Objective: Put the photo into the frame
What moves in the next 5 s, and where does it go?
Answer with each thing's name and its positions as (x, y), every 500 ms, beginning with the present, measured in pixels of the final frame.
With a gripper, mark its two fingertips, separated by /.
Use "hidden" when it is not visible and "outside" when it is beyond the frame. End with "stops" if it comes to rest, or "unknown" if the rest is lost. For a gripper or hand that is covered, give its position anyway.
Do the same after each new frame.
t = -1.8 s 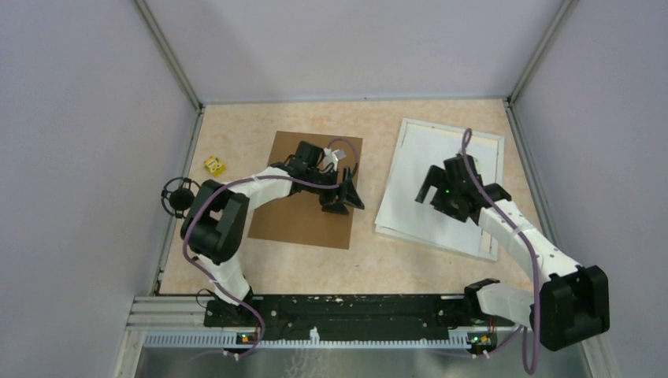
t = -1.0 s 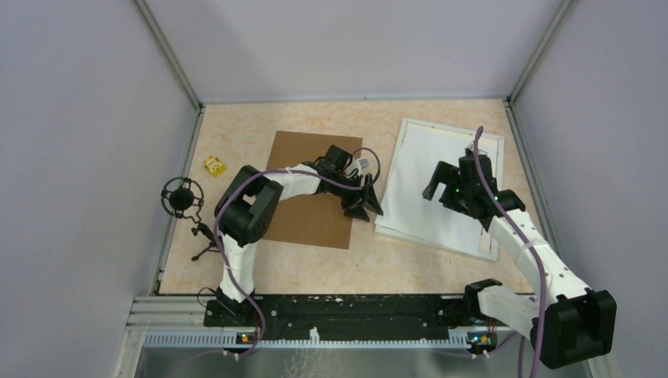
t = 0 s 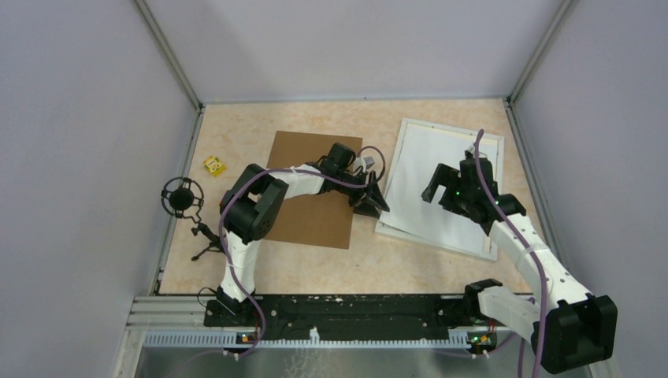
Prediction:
robot's left gripper: (381, 216)/(390, 210) (388, 214)/(396, 208) (393, 218)/(401, 211) (401, 212)/(402, 212) (398, 211)/(398, 211) (398, 212)/(399, 212) (380, 208)/(398, 204) (282, 185)/(308, 178) (255, 191)/(280, 181) (252, 192)/(277, 182) (261, 192)/(284, 181)
robot's right gripper: (425, 194)/(453, 204) (426, 193)/(454, 203) (428, 193)/(458, 203) (435, 194)/(466, 203) (454, 171)/(487, 182) (452, 174)/(484, 185) (450, 174)/(482, 184) (367, 189)/(394, 190) (338, 200)/(361, 208) (334, 192)/(357, 202) (330, 190)/(354, 199)

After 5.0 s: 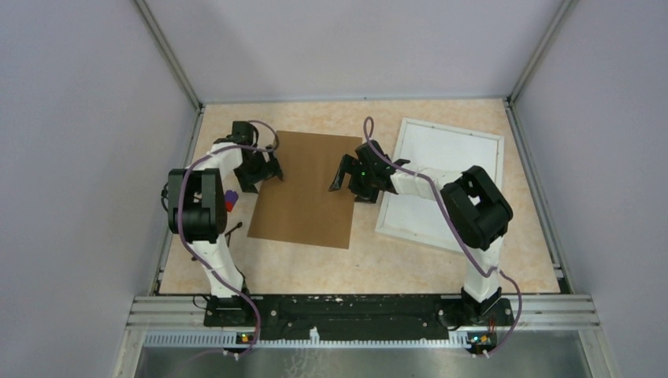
brown backing board: (309, 187) (327, 189) (358, 198) (372, 200) (376, 200) (374, 198) (376, 193) (378, 191) (422, 138) (466, 125) (464, 142)
robot's left gripper: (261, 192)/(284, 181) (276, 191)/(295, 178) (305, 196)/(324, 184) (320, 206)/(336, 193) (325, 212)/(339, 197) (327, 215)/(340, 199) (329, 218)/(342, 203) (330, 220)/(345, 205) (320, 216)/(339, 206) (359, 199)/(375, 197) (383, 194)/(392, 194)
robot's right gripper: (330, 190)/(354, 199) (342, 187)/(367, 197) (374, 201)/(400, 213) (396, 200)/(421, 212) (410, 196)/(431, 208) (406, 198)/(419, 207) (400, 184)/(405, 190) (405, 195)/(406, 196) (423, 167)/(423, 167) (489, 131)/(489, 131) (488, 142)/(488, 142)

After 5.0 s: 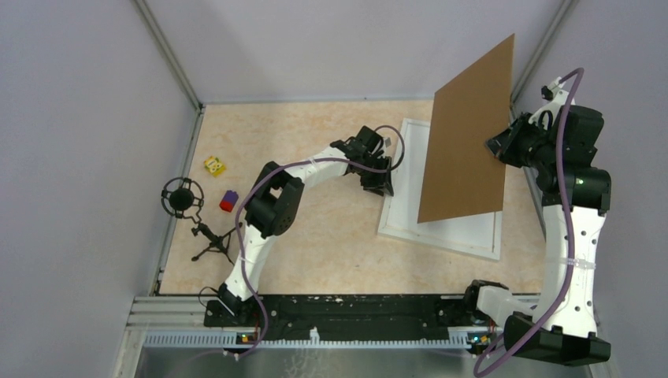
brown backing board: (464, 142) (454, 148) (432, 162) (411, 167) (403, 170) (401, 171) (395, 172) (393, 174) (392, 177) (394, 183) (392, 184)
white picture frame: (446, 185) (446, 185) (430, 188) (402, 188) (398, 188) (398, 188) (396, 186) stops
white photo sheet: (446, 185) (446, 185) (430, 188) (402, 188) (398, 188) (398, 188) (396, 186) stops
robot's left gripper: (384, 194)/(393, 194) (384, 195)/(392, 195) (373, 197)/(378, 196) (342, 205)/(347, 204) (340, 208)/(345, 206) (340, 208)/(345, 206) (340, 208)/(345, 207) stops
robot's right gripper: (489, 141)/(490, 141) (479, 146)/(480, 147) (463, 156)/(463, 156) (444, 163)/(444, 163) (436, 166)/(436, 166) (431, 168)/(431, 168) (427, 168)/(427, 168) (422, 172)/(422, 172) (423, 177)/(423, 177) (426, 187)/(434, 191) (422, 189)/(435, 193)

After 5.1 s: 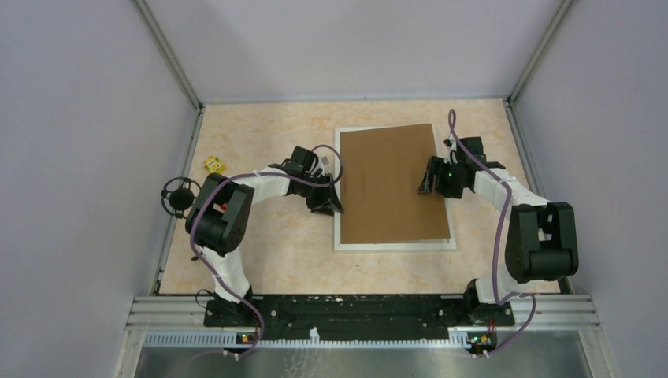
brown backing board: (391, 184) (391, 184) (391, 184) (391, 185) (391, 185) (391, 185) (391, 185) (391, 185) (389, 185) (379, 185) (374, 186)
white picture frame: (391, 186) (391, 186) (391, 186) (391, 186) (391, 186) (391, 186) (391, 186) (391, 186) (389, 186) (379, 186) (374, 187)
robot's left gripper: (335, 213)/(343, 210) (332, 212)/(345, 208) (328, 211)/(343, 206) (329, 214)/(345, 209) (329, 209)/(347, 203) (328, 201)/(343, 196) (325, 205)/(343, 200) (318, 208)/(336, 203) (320, 208)/(337, 201) (312, 206)/(330, 199) (311, 205)/(328, 198)
robot's right gripper: (419, 191)/(437, 194) (420, 188)/(445, 191) (417, 189)/(440, 192) (406, 195)/(425, 200) (413, 154)/(435, 161) (429, 171)/(446, 178) (441, 213)/(453, 221) (410, 220)/(425, 228) (436, 207)/(459, 220) (407, 222)/(428, 230) (425, 239)/(433, 242)

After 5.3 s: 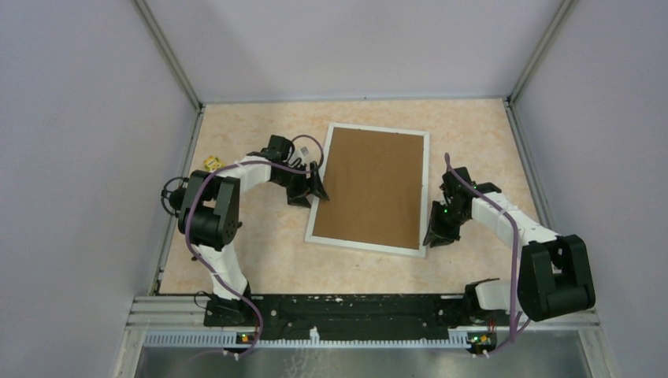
robot's right gripper: (425, 243)/(430, 245) (423, 243)/(426, 244) (421, 243)/(424, 244) (419, 243)/(423, 245) (417, 245)/(424, 247) (415, 243)/(434, 245) (424, 193)/(436, 198) (426, 192)/(431, 194) (424, 183)/(428, 185) stops

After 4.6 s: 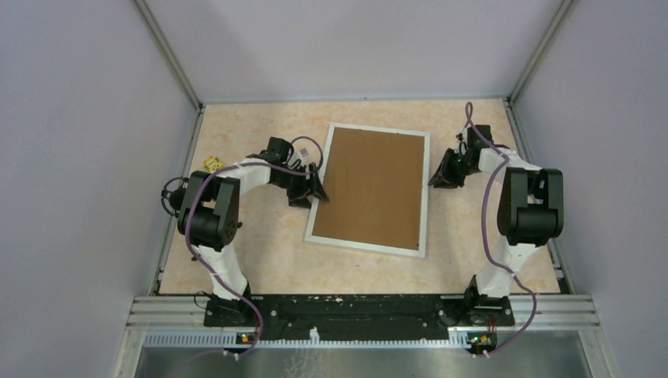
brown backing board: (372, 186) (371, 186) (369, 186) (366, 183) (364, 182) (362, 183) (364, 191) (365, 203) stops
white picture frame: (372, 187) (371, 187) (369, 187) (366, 184) (364, 183) (362, 184) (364, 192) (365, 204) stops
robot's left gripper: (313, 206)/(328, 199) (313, 206)/(328, 199) (312, 206)/(327, 199) (311, 208)/(326, 200) (310, 208)/(326, 201) (309, 207)/(327, 198) (306, 207)/(325, 198) (310, 178)/(328, 170) (317, 185)/(332, 177) stops
robot's right gripper: (429, 184)/(433, 186) (425, 186)/(429, 188) (420, 185)/(425, 187) (414, 179)/(421, 182) (411, 177)/(422, 179) (400, 186)/(417, 190) (401, 222)/(417, 227) (431, 176)/(440, 181) (430, 184)/(435, 187) (432, 179)/(436, 181) (430, 179)/(434, 182)

